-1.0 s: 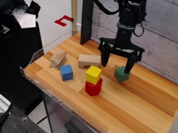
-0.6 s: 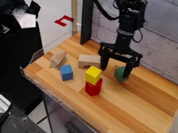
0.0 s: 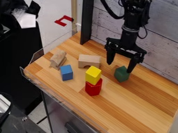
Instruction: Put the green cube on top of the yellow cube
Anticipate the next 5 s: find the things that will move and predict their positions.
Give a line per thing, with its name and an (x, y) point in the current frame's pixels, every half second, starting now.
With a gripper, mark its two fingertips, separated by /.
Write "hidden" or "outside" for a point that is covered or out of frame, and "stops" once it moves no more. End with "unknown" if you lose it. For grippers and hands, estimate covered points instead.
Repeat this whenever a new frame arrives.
green cube: (122, 74) (122, 74) (122, 74) (122, 74) (121, 74) (119, 73) (117, 72) (115, 70) (110, 62) (105, 54) (99, 53)
black robot gripper: (109, 64)/(128, 72) (105, 71)/(124, 81) (109, 75)/(126, 87) (113, 69)/(131, 80) (110, 66)/(127, 77) (109, 68)/(125, 77) (109, 69)/(123, 76) (107, 68)/(120, 75) (102, 61)/(115, 67) (96, 54)/(111, 59) (90, 52)/(105, 58)

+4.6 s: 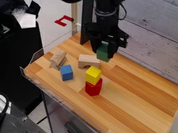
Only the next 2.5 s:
green cube: (104, 52) (98, 53) (93, 56) (91, 61) (91, 65) (93, 66)
black robot gripper: (95, 52)/(110, 58) (89, 53)/(103, 58) (84, 55)/(99, 61) (83, 61)/(97, 67) (82, 64)/(97, 70) (84, 65)/(99, 71)

